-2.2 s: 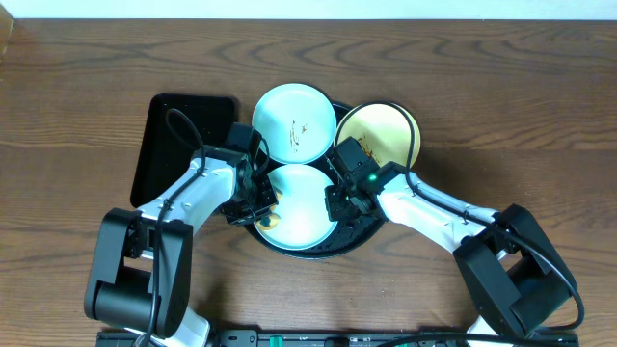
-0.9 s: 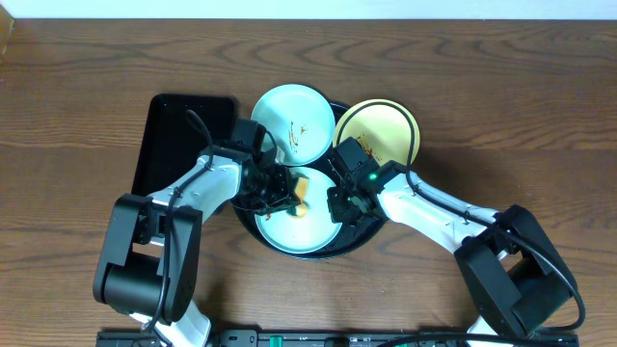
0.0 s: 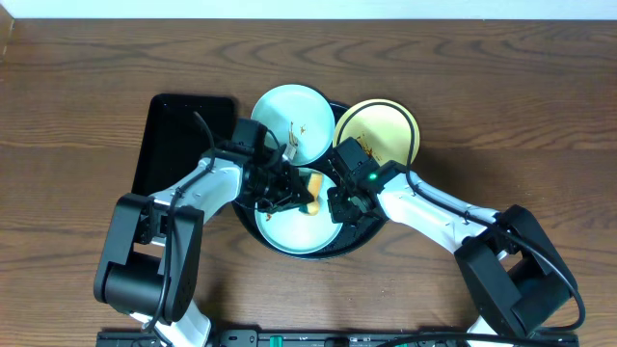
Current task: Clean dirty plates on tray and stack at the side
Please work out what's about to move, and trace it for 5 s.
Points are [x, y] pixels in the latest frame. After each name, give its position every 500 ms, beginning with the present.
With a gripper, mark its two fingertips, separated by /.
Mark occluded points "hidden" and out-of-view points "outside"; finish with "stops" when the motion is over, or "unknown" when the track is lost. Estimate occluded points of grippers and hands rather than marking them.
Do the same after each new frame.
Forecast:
clean mint plate: [299, 210] [299, 210] [299, 210] [292, 210] [285, 207] [288, 211] [298, 223] [299, 220] [307, 208] [315, 195] [321, 187]
stained yellow plate: [376, 139] [376, 139] [376, 139] [379, 147] [383, 156] [382, 154] [379, 147] stops
yellow and green sponge: [311, 195] [301, 205] [273, 215] [262, 213] [255, 205] [246, 194] [229, 176] [231, 177] [239, 187] [246, 198] [232, 185]
robot's left gripper: [309, 200]/[311, 200] [295, 214]/[297, 214] [265, 221]/[267, 220] [252, 214]/[254, 214] [246, 205]/[248, 204] [240, 199]/[242, 199] [222, 192]/[224, 192] [227, 193]/[229, 192] [232, 196]/[234, 196] [242, 201]/[244, 201] [201, 176]/[203, 175]
robot's right gripper: [342, 211]/[342, 211] [342, 211]/[342, 211] [342, 211]/[342, 211] [336, 215]/[336, 215] [333, 214]/[333, 214] [334, 214]/[334, 214] [342, 215]/[342, 215] [341, 213]/[341, 213] [347, 193]/[347, 193] [357, 179]/[357, 179] [359, 180]/[359, 180]

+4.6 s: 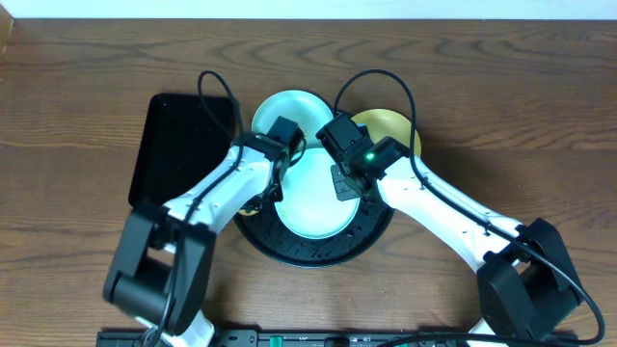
clean mint plate: [316, 193] [322, 185] [332, 172] [338, 164] [326, 177] [326, 177] [324, 181] [318, 188] [322, 175] [327, 163] [328, 168]
stained yellow plate: [379, 147] [379, 147] [378, 149] [377, 152] [378, 154] [378, 154] [378, 154] [378, 154] [376, 154] [374, 158] [372, 162]
yellow and green sponge: [248, 200] [228, 181] [219, 172] [221, 172] [222, 173] [222, 176] stops
robot's left gripper: [242, 198]/[244, 198] [198, 175]/[200, 174] [211, 176]/[213, 176] [212, 176]/[214, 175] [212, 177]/[218, 176] [213, 180]/[219, 178] stops
robot's right gripper: [358, 179]/[358, 179] [361, 178]/[361, 178] [368, 147]/[368, 147] [364, 118]/[364, 118] [354, 148]/[388, 138] [353, 183]/[383, 187] [357, 204]/[375, 209] [362, 198]/[362, 198] [364, 174]/[364, 174] [367, 133]/[367, 133] [349, 149]/[387, 150]

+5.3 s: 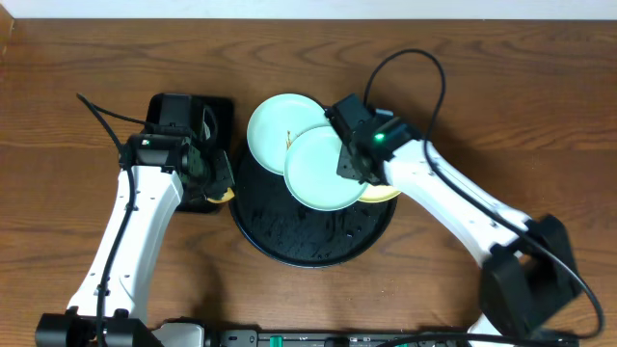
clean mint plate: [328, 168] [327, 169] [326, 169] [322, 169] [317, 168] [316, 162] [315, 161] [319, 162] [322, 167] stops
robot's right gripper: [355, 165]/[371, 169] [358, 174]/[373, 180] [360, 180]/[373, 185] [356, 176]/[369, 181] [356, 176]/[365, 180] [356, 176]/[356, 176] [357, 173]/[357, 173] [363, 157]/[363, 157] [372, 155]/[372, 155] [368, 172]/[368, 172] [376, 189]/[377, 189]

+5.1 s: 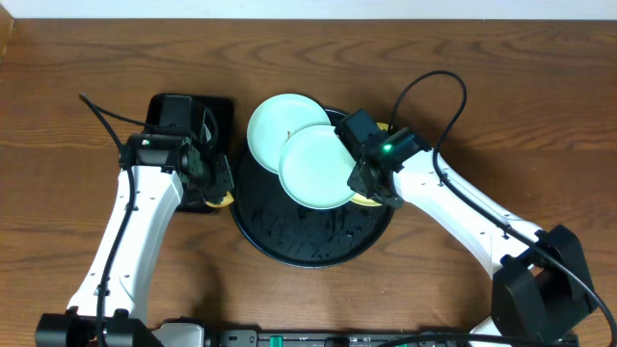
clean mint plate: [322, 167] [322, 167] [321, 167] [314, 169] [308, 170] [308, 168] [307, 162] [313, 153] [316, 152] [313, 165] [312, 173]
robot's right gripper: [373, 186]/[378, 189] [351, 181]/[371, 191] [342, 182]/[361, 190] [343, 186]/[355, 192] [350, 184]/[350, 184] [352, 178]/[352, 178] [351, 161]/[351, 161] [352, 140]/[352, 140] [350, 123]/[350, 123] [348, 127]/[348, 127] [345, 163]/[345, 163]

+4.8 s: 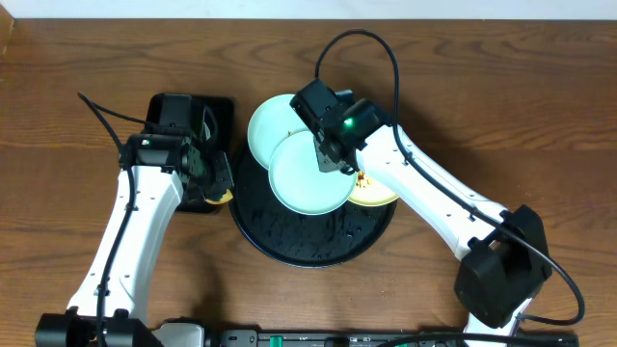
clean mint plate: [312, 173] [312, 173] [312, 173] [312, 173] [312, 172] [309, 171] [307, 171] [292, 175] [284, 176] [283, 177] [276, 177]
robot's right gripper: [346, 153]/[346, 153] [346, 188]/[346, 188] [325, 185]/[361, 192] [317, 172]/[343, 180] [318, 170]/[349, 190] [322, 182]/[349, 202] [308, 198]/[331, 214] [317, 203]/[320, 205] [323, 200]/[323, 200] [315, 197]/[322, 201] [315, 198]/[315, 198]

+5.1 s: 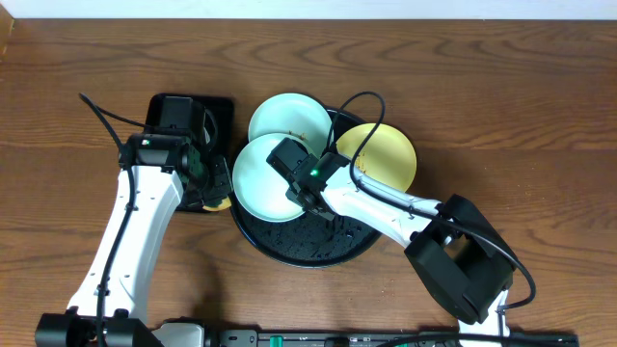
clean mint plate: [275, 177] [273, 177] [284, 173] [302, 166] [321, 158] [321, 161] [321, 164] [321, 164] [318, 165] [312, 169] [312, 169]
robot's right gripper: [315, 198]/[315, 198] [313, 194]/[313, 194] [317, 175]/[317, 175] [339, 156]/[339, 156] [355, 139]/[355, 139] [341, 147]/[370, 153] [362, 179]/[376, 186] [352, 185]/[366, 192] [353, 185]/[353, 185] [354, 184]/[354, 184] [354, 177]/[354, 177]

